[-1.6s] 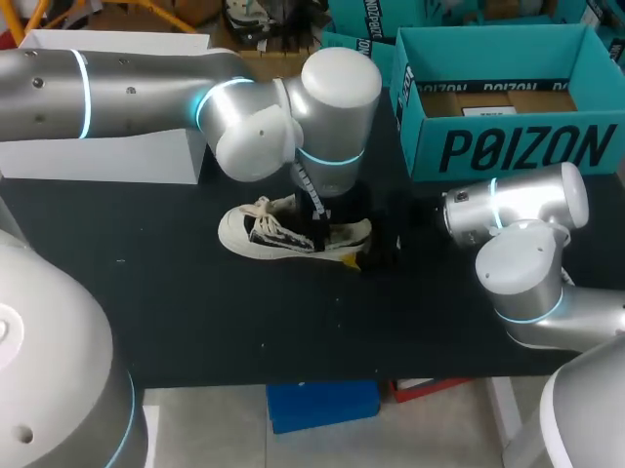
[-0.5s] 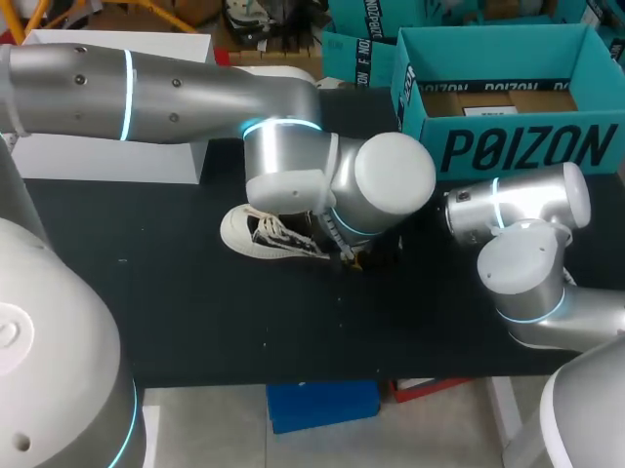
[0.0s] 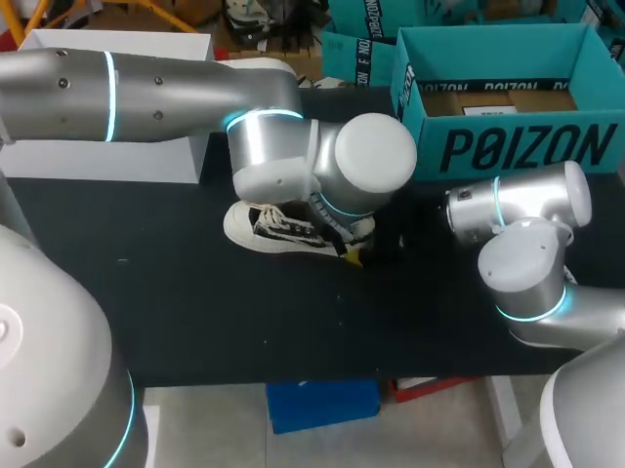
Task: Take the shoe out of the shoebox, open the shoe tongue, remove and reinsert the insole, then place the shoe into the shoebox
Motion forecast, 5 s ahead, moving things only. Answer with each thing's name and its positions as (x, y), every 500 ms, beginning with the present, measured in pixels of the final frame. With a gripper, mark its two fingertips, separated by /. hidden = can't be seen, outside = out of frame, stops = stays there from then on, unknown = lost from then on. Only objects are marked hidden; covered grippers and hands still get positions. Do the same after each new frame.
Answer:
robot's left gripper: (316, 218)/(322, 230) (308, 209)/(315, 221) (313, 217)/(314, 222) (320, 222)/(318, 226) (327, 232)/(326, 234) (337, 235)/(337, 235) (327, 222)/(327, 222) (325, 219)/(325, 219) (322, 194)/(322, 194) (313, 212)/(313, 212) (308, 226)/(308, 226)

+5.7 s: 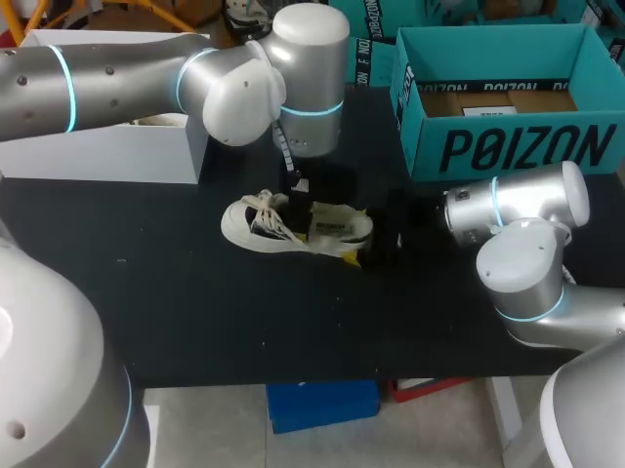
robot's left gripper: (307, 233)/(307, 233) (310, 231)/(310, 231) (311, 238)/(311, 238) (311, 237)/(310, 240) (310, 236)/(308, 243) (305, 231)/(303, 240) (305, 234)/(305, 238) (310, 225)/(310, 232) (310, 220)/(310, 227) (310, 225)/(310, 225) (307, 226)/(307, 226)

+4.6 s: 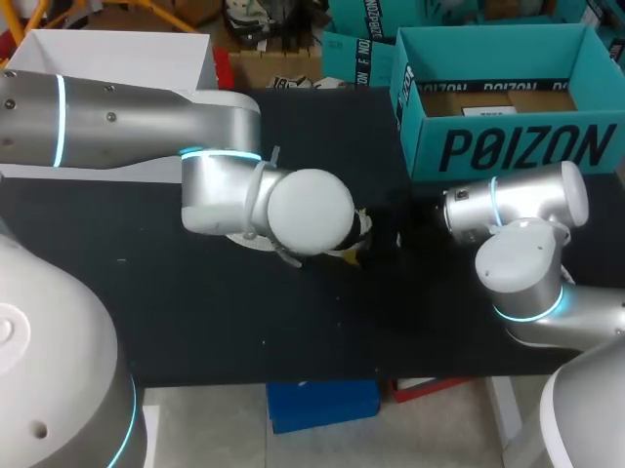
robot's left gripper: (309, 225)/(309, 225) (308, 227)/(308, 227) (312, 228)/(312, 228) (311, 226)/(311, 226) (310, 223)/(310, 223) (309, 218)/(309, 218) (309, 204)/(309, 204) (318, 195)/(318, 195) (315, 199)/(315, 199) stops

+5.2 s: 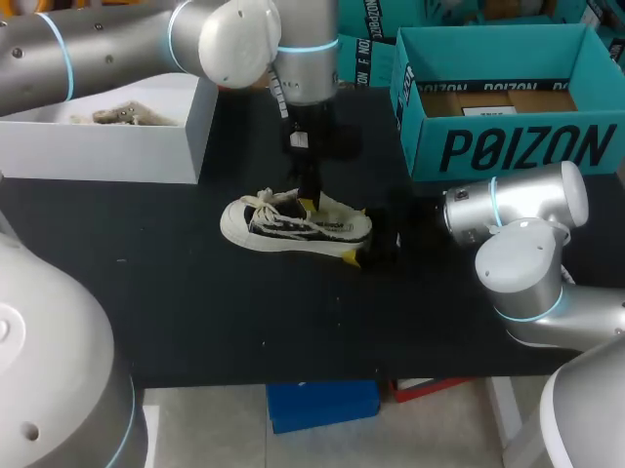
robot's left gripper: (316, 206)/(316, 206) (317, 221)/(317, 221) (312, 234)/(312, 234) (311, 241)/(311, 241) (313, 237)/(312, 240) (315, 234)/(312, 239) (311, 239)/(310, 246) (310, 235)/(309, 245) (308, 231)/(308, 241) (308, 221)/(308, 231) (317, 221)/(317, 232)

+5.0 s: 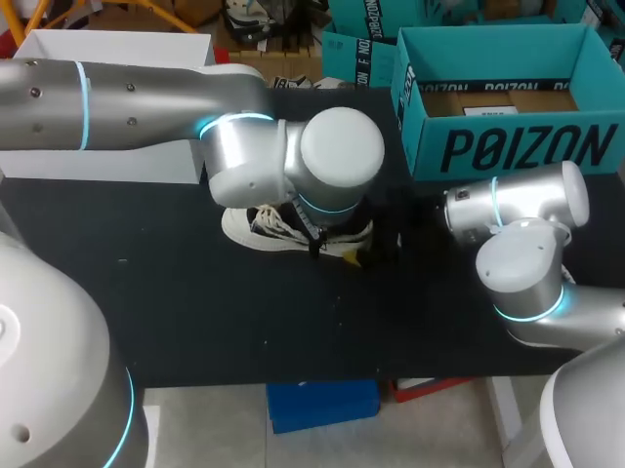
robot's left gripper: (317, 220)/(316, 231) (319, 229)/(318, 233) (319, 226)/(318, 230) (322, 235)/(320, 238) (332, 243)/(332, 243) (332, 246)/(332, 246) (335, 242)/(335, 242) (330, 237)/(330, 237) (317, 230)/(317, 230) (314, 222)/(314, 222) (316, 221)/(316, 221)

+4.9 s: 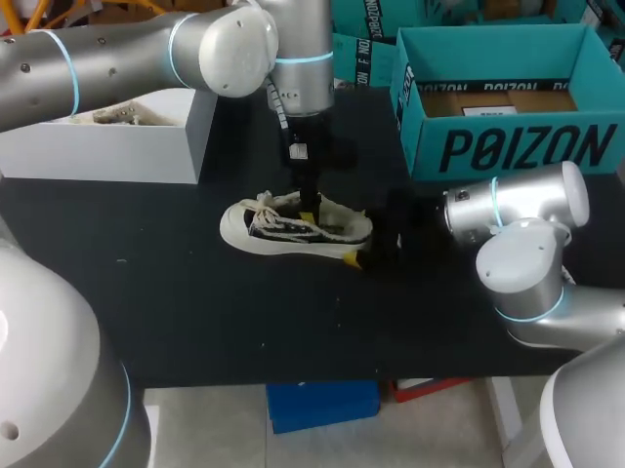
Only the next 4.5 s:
robot's left gripper: (316, 221)/(316, 221) (316, 221)/(316, 221) (312, 220)/(312, 220) (307, 232)/(307, 232) (306, 236)/(306, 236) (308, 240)/(308, 240) (309, 240)/(309, 240) (310, 241)/(310, 241) (311, 241)/(310, 243) (314, 237)/(312, 242)

